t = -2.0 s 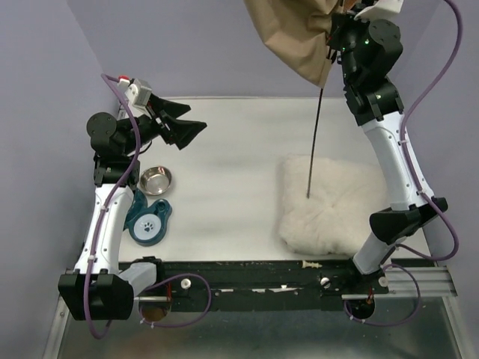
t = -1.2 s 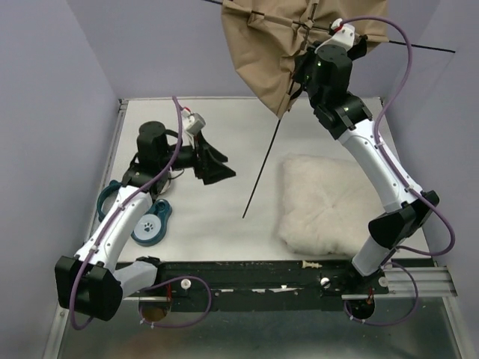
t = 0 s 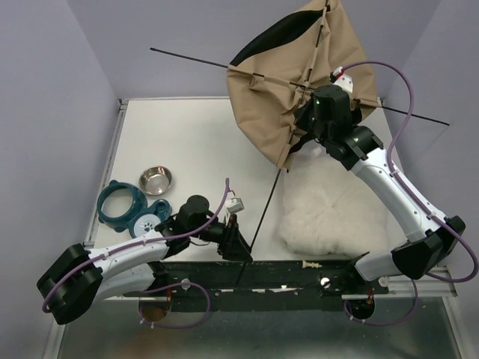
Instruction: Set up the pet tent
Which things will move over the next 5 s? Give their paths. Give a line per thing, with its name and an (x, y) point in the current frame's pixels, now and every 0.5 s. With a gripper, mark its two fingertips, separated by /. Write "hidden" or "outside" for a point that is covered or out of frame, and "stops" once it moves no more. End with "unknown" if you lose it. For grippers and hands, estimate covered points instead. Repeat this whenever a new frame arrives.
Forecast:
tan fabric pet tent with black poles: (301, 84) (302, 84) (298, 100) (287, 139) (295, 133) (298, 129) (298, 128) (298, 129) (302, 121) (310, 96) (314, 84)
robot's left gripper: (252, 252)/(253, 259) (254, 262)/(255, 266) (254, 268)/(254, 268) (235, 283)/(235, 283) (247, 251)/(247, 251) (253, 240)/(253, 240) (254, 238)/(254, 238) (256, 236)/(256, 236) (272, 219)/(272, 219) (294, 166)/(294, 166) (294, 158)/(294, 158)
robot's right gripper: (299, 111)/(299, 111) (303, 110)/(303, 110) (300, 113)/(305, 115) (285, 151)/(301, 149) (291, 168)/(311, 154) (290, 176)/(308, 154) (278, 157)/(284, 147) (285, 157)/(285, 157) (289, 164)/(289, 164) (288, 190)/(288, 190) (308, 147)/(322, 132)

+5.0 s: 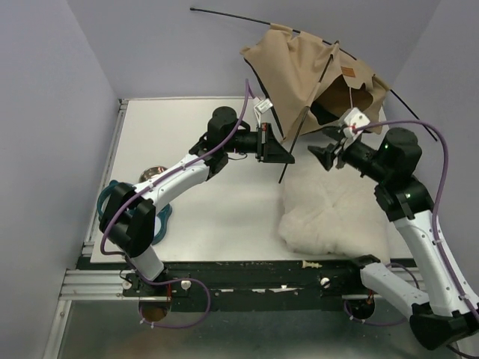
tan fabric pet tent with black poles: (314, 84) (313, 85) (314, 90) (320, 88) (326, 77) (329, 70) (330, 70) (330, 69) (330, 68) (334, 72) (337, 70)
robot's left gripper: (294, 158)/(294, 158) (293, 160)/(293, 160) (297, 152)/(297, 152) (315, 147)/(315, 147) (322, 131)/(322, 131) (320, 110)/(320, 110) (322, 109)/(322, 109) (323, 107)/(323, 107) (324, 106)/(324, 106) (324, 109)/(324, 109) (321, 112)/(321, 112)
robot's right gripper: (309, 146)/(323, 131) (296, 126)/(308, 109) (304, 134)/(304, 134) (311, 145)/(311, 145) (320, 147)/(337, 133) (316, 167)/(338, 154) (302, 150)/(322, 137) (292, 132)/(311, 118) (300, 120)/(301, 119) (302, 129)/(303, 127) (305, 131)/(319, 125)

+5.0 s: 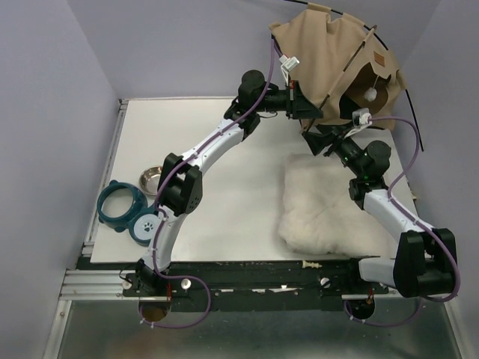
tan fabric pet tent with black poles: (337, 70) (337, 70) (337, 70) (338, 70) (340, 77) (342, 78) (343, 77) (344, 76) (344, 77) (341, 83) (338, 88)
robot's left gripper: (321, 112)/(321, 112) (321, 111)/(321, 111) (322, 109)/(322, 109) (322, 108)/(322, 108) (321, 110)/(321, 110) (320, 111)/(320, 111) (322, 110)/(322, 110) (324, 107)/(324, 107) (321, 113)/(321, 113) (316, 116)/(318, 120) (288, 113)/(293, 122)
robot's right gripper: (305, 131)/(319, 125) (329, 125)/(349, 111) (319, 122)/(326, 109) (307, 123)/(308, 122) (310, 136)/(310, 136) (310, 135)/(310, 135) (311, 135)/(311, 135) (313, 131)/(313, 131) (314, 131)/(314, 131) (315, 142)/(315, 142) (315, 146)/(315, 146)

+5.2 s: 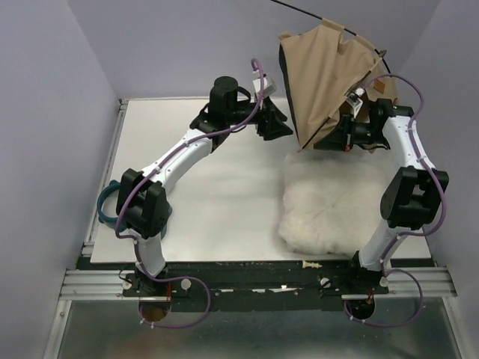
tan fabric pet tent with black poles: (337, 88) (341, 89) (347, 91) (350, 97) (352, 105) (353, 105) (354, 105) (358, 105) (358, 105) (365, 106) (375, 107)
robot's left gripper: (287, 117)/(292, 130) (277, 99)/(286, 111) (291, 118)/(306, 135) (290, 130)/(299, 146) (301, 152)/(308, 162) (308, 154)/(315, 162) (309, 156)/(312, 159) (315, 160)/(315, 160) (317, 162)/(317, 162) (320, 158)/(320, 158) (329, 155)/(329, 155)
robot's right gripper: (314, 145)/(314, 145) (316, 142)/(316, 142) (316, 145)/(316, 145) (317, 152)/(317, 152) (317, 162)/(317, 162) (317, 162)/(317, 162) (317, 163)/(317, 163) (317, 165)/(317, 165) (317, 166)/(317, 166) (321, 164)/(325, 163) (327, 173)/(342, 164)

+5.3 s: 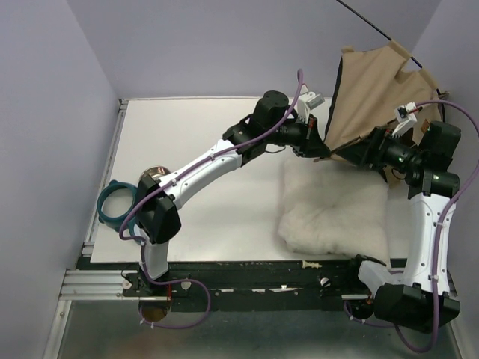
robot's left gripper: (330, 153)/(330, 153) (336, 153)/(336, 153) (314, 149)/(323, 159) (305, 155)/(311, 171) (314, 149)/(318, 160) (317, 151)/(320, 161) (319, 151)/(323, 165) (322, 160)/(322, 160) (319, 166)/(319, 166) (319, 172)/(319, 172) (287, 157)/(298, 171)
robot's right gripper: (338, 150)/(352, 151) (340, 148)/(344, 149) (342, 146)/(342, 146) (341, 144)/(341, 144) (340, 146)/(340, 146) (340, 146)/(340, 146) (340, 146)/(340, 146) (340, 146)/(340, 146) (341, 147)/(341, 147) (339, 155)/(339, 155) (330, 159)/(330, 159)

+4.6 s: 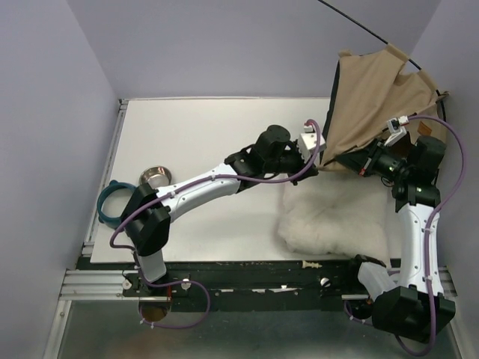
tan fabric pet tent with black poles: (382, 114) (378, 116) (351, 122) (283, 98) (233, 104) (229, 107) (222, 96) (213, 62) (267, 116) (272, 153) (254, 153)
steel pet bowl: (156, 180) (156, 180) (156, 180) (154, 181) (144, 185) (135, 193) (130, 199) stops
teal double bowl holder with paw print: (134, 212) (134, 212) (134, 212) (133, 213) (127, 219) (122, 229) (119, 235) stops
robot's left gripper: (319, 173)/(319, 173) (276, 149)/(288, 163) (215, 101)/(234, 115) (189, 109)/(209, 121) (214, 143)/(229, 157) (176, 118)/(197, 123) (169, 111)/(192, 116) (142, 89)/(169, 92) (168, 101)/(189, 115) (195, 173)/(207, 185) (199, 222)/(206, 234)
robot's right gripper: (338, 156)/(338, 156) (326, 161)/(326, 161) (298, 183)/(298, 183) (288, 183)/(288, 183) (330, 123)/(340, 106) (275, 149)/(284, 127) (236, 128)/(239, 123) (247, 61)/(247, 61) (289, 127)/(289, 127) (295, 146)/(295, 146) (298, 128)/(298, 128)

